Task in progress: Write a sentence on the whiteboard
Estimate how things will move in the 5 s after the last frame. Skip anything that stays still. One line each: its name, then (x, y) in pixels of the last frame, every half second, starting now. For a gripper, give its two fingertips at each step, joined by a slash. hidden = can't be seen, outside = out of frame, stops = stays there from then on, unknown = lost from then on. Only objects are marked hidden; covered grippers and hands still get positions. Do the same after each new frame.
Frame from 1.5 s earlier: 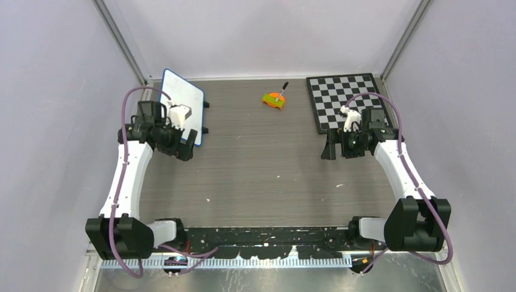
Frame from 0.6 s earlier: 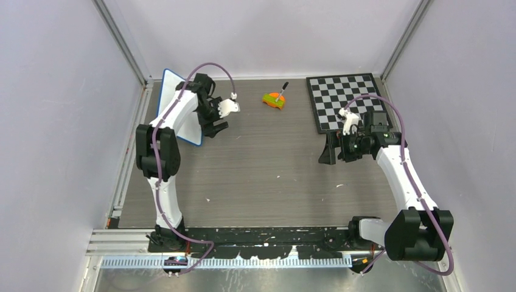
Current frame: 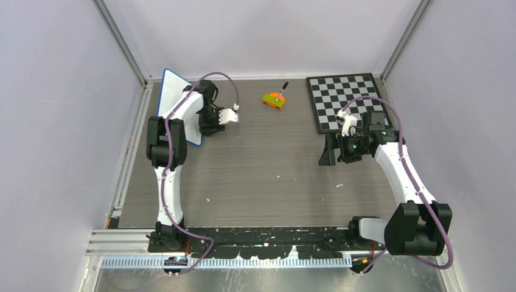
blue-framed whiteboard: (182, 107) (200, 114) (218, 120) (237, 128) (263, 141) (275, 146) stops
robot's left gripper: (209, 126)/(209, 136) (205, 131)/(205, 134) (214, 141)/(213, 143) (251, 161)/(250, 163) (270, 174)/(269, 177) (281, 180)/(280, 182) (294, 170)/(280, 187) (294, 141)/(288, 169) (221, 92)/(240, 109) (204, 103)/(225, 115) (205, 102)/(226, 114)
robot's right gripper: (320, 163)/(337, 160) (319, 163)/(337, 161) (322, 162)/(340, 160) (333, 154)/(351, 156) (338, 151)/(356, 154) (343, 148)/(360, 152) (345, 141)/(363, 145) (345, 94)/(363, 99) (302, 82)/(320, 81) (287, 85)/(302, 82) (284, 88)/(298, 85)

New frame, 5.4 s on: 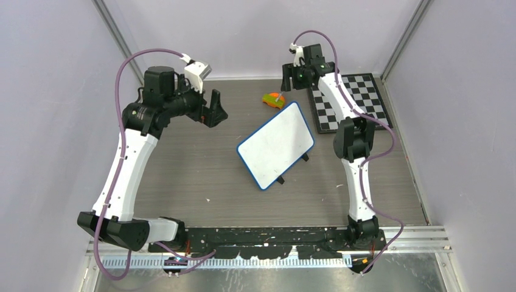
white marker pen: (282, 91) (282, 91) (284, 89) (286, 79) (285, 71) (273, 98) (264, 128) (259, 138) (231, 90) (208, 69) (203, 68)
black marker cap: (285, 85) (285, 85) (286, 83) (289, 73) (291, 66) (282, 92) (270, 121) (264, 128) (225, 74) (194, 54) (189, 54)
robot's left gripper: (206, 103)/(227, 114) (207, 103)/(228, 114) (207, 103)/(228, 114) (207, 102)/(227, 114) (205, 95)/(226, 109) (224, 104)/(236, 123) (254, 125)/(260, 142) (265, 138)/(265, 139) (240, 95)/(240, 94) (216, 69)/(216, 68) (213, 70)/(213, 69)
robot's right gripper: (281, 90)/(294, 87) (279, 88)/(287, 86) (282, 87)/(285, 86) (285, 73)/(289, 72) (290, 57)/(293, 56) (278, 94)/(280, 92) (266, 124)/(267, 121) (263, 122)/(265, 117) (261, 92)/(277, 79) (241, 95)/(252, 90) (232, 94)/(240, 91)

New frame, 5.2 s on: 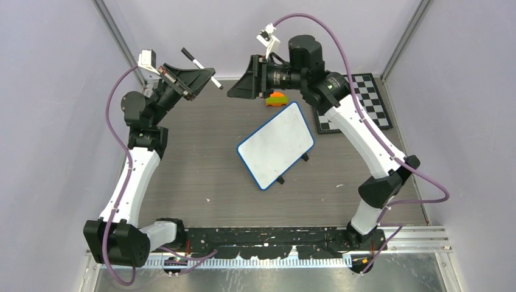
white marker pen: (202, 69) (211, 71) (216, 73) (245, 95) (272, 138) (276, 143) (276, 144) (261, 114) (263, 106) stops
black marker cap: (187, 54) (201, 59) (206, 61) (233, 84) (258, 131) (262, 138) (263, 140) (246, 115) (246, 107) stops
robot's left gripper: (213, 70)/(213, 69) (224, 76)/(224, 76) (227, 77)/(226, 76) (225, 89)/(230, 93) (252, 128)/(254, 133) (263, 141)/(263, 142) (267, 143)/(267, 143) (250, 116)/(250, 116) (251, 110)/(251, 110) stops
robot's right gripper: (228, 94)/(235, 93) (222, 93)/(228, 92) (224, 93)/(225, 93) (260, 112)/(261, 111) (289, 148)/(290, 146) (293, 151)/(294, 149) (292, 156)/(296, 146) (278, 109)/(288, 105) (267, 96)/(268, 98) (265, 98)/(266, 100) (263, 102)/(265, 104)

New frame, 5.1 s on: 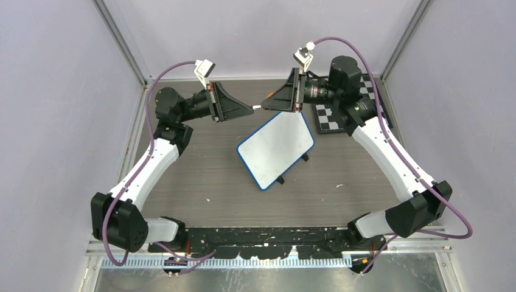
white marker pen: (265, 106) (267, 108) (274, 104) (304, 81) (319, 111) (334, 129) (342, 131) (335, 128) (327, 124) (315, 129) (314, 132)
black marker cap: (248, 108) (249, 110) (243, 110) (208, 108) (198, 141) (198, 163) stops
robot's left gripper: (253, 109)/(252, 109) (255, 112)/(255, 112) (254, 112)/(254, 112) (208, 102)/(208, 101) (196, 148)/(198, 149) (196, 165)/(198, 165) (195, 165)/(200, 166) (187, 157)/(205, 165) (190, 122)/(211, 131) (224, 128)/(237, 135) (249, 133)/(258, 138)
robot's right gripper: (262, 105)/(263, 106) (261, 108)/(262, 109) (265, 107)/(265, 108) (306, 79)/(307, 80) (319, 112)/(320, 112) (332, 130)/(334, 129) (340, 132)/(343, 131) (337, 125)/(339, 125) (326, 124)/(328, 123) (317, 127)/(319, 126) (316, 129)/(318, 128)

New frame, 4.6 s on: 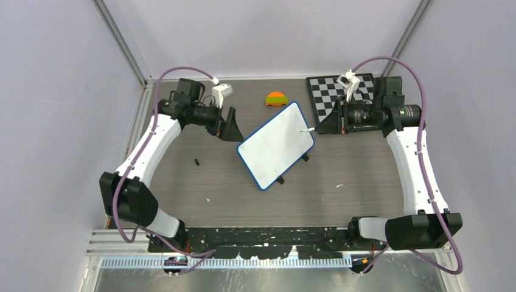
blue-framed whiteboard: (276, 145) (276, 146) (280, 151) (287, 159) (292, 161) (293, 161) (293, 161) (293, 161) (293, 161) (293, 161) (296, 157)
white marker pen: (314, 129) (314, 133) (314, 141) (311, 152) (310, 156) (310, 156) (300, 156) (285, 153) (284, 141) (291, 148) (304, 153)
robot's left gripper: (231, 131)/(243, 138) (253, 135)/(260, 139) (263, 139)/(264, 140) (273, 149)/(274, 149) (276, 147)/(277, 148) (277, 147)/(278, 148) (262, 139)/(268, 143) (259, 146)/(263, 149) (260, 147)/(263, 149) (264, 146)/(267, 148) (271, 147)/(272, 147)
robot's right gripper: (317, 128)/(318, 127) (316, 129)/(318, 128) (317, 140)/(318, 139) (312, 154)/(313, 153) (312, 155)/(313, 154) (311, 155)/(312, 154) (304, 156)/(305, 155) (283, 153)/(284, 151) (281, 144)/(283, 142) (290, 148)/(292, 146) (306, 153)/(307, 151)

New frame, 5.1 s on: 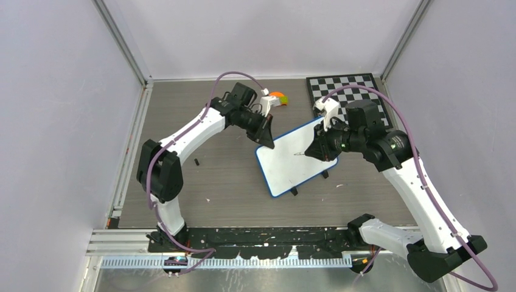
blue-framed whiteboard: (297, 156) (298, 148) stops
white marker pen: (306, 153) (308, 150) (299, 143) (288, 138) (280, 138) (277, 141) (277, 140) (278, 146) (279, 145) stops
robot's left gripper: (272, 145)/(273, 145) (276, 135)/(277, 135) (269, 132)/(273, 136) (266, 132)/(269, 133) stops
robot's right gripper: (307, 152)/(308, 151) (308, 152)/(310, 150) (300, 140)/(302, 139) (286, 135)/(288, 134) (280, 137)/(282, 136) (276, 140)/(277, 139) (276, 138)/(278, 137) (278, 144)/(280, 143) (279, 147)/(281, 146) (277, 142)/(278, 141) (279, 140)/(281, 139)

